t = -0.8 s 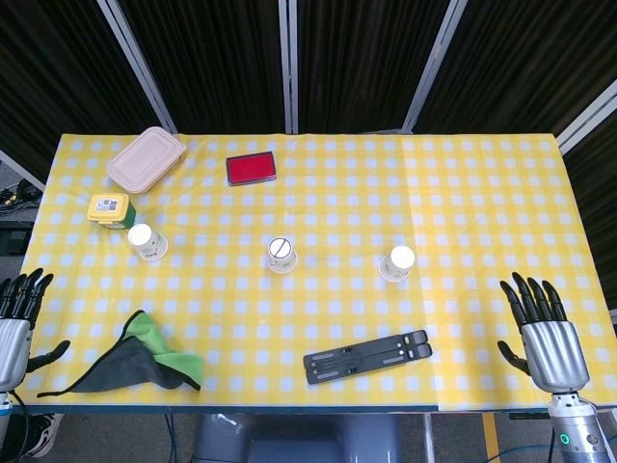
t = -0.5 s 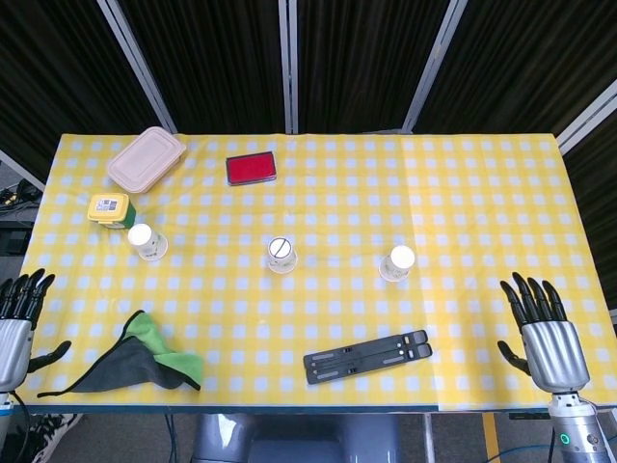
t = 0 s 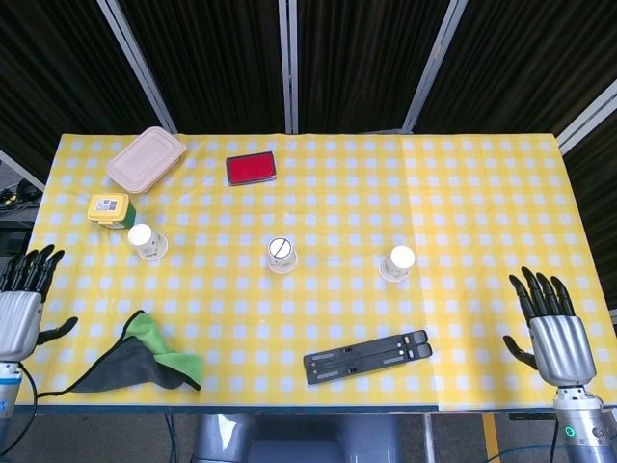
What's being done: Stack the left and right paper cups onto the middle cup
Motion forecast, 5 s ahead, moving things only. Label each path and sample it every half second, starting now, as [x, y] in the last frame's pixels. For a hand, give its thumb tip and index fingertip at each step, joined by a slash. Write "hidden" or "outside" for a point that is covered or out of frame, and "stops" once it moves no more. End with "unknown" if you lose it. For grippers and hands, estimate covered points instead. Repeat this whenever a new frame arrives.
white paper cup: [148, 242] [148, 242] [148, 242] [148, 242] [158, 240] [214, 235] [267, 242] [278, 246] [280, 250] stops
left robot hand: [76, 319]/[64, 251] [90, 279]/[89, 221] [108, 255]/[114, 207] [132, 254]/[141, 216] [149, 249]/[158, 218] [202, 245]/[216, 214] [257, 251]/[274, 220] [268, 253]/[287, 222] [251, 258]/[273, 216] [211, 269]/[230, 212] [117, 288]/[112, 225]
right robot hand: [505, 337]/[510, 276] [508, 334]/[515, 272] [512, 331]/[520, 269] [514, 329]/[523, 268] [517, 329]/[527, 268] [520, 327]/[532, 267] [530, 326]/[545, 265] [533, 326]/[551, 264] [533, 327]/[550, 265] [528, 323]/[542, 261] [489, 301]/[494, 242]

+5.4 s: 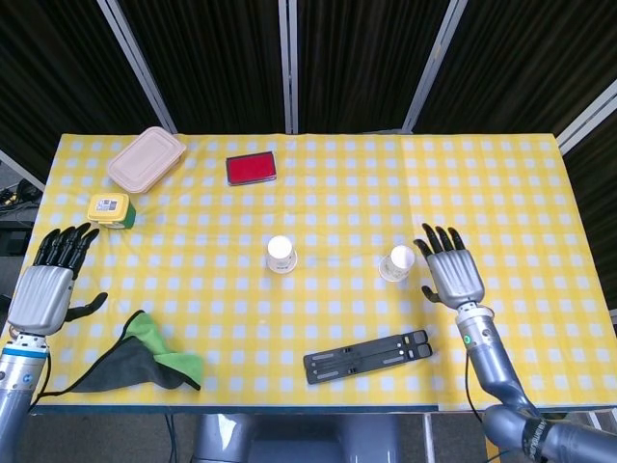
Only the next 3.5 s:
white paper cup: [397, 263] [397, 263] [394, 265] [340, 247] [294, 254] [285, 247] [281, 247] [280, 248]
left robot hand: [106, 294]/[98, 230] [106, 293]/[98, 229] [107, 293]/[99, 229] [103, 290]/[94, 226] [97, 287]/[85, 222] [94, 285]/[79, 219] stops
right robot hand: [423, 287]/[415, 240] [411, 277]/[404, 235] [408, 272]/[403, 241] [357, 255]/[349, 223] [312, 260]/[302, 229] [302, 255]/[291, 223] [313, 255]/[299, 216] [331, 258]/[313, 208]

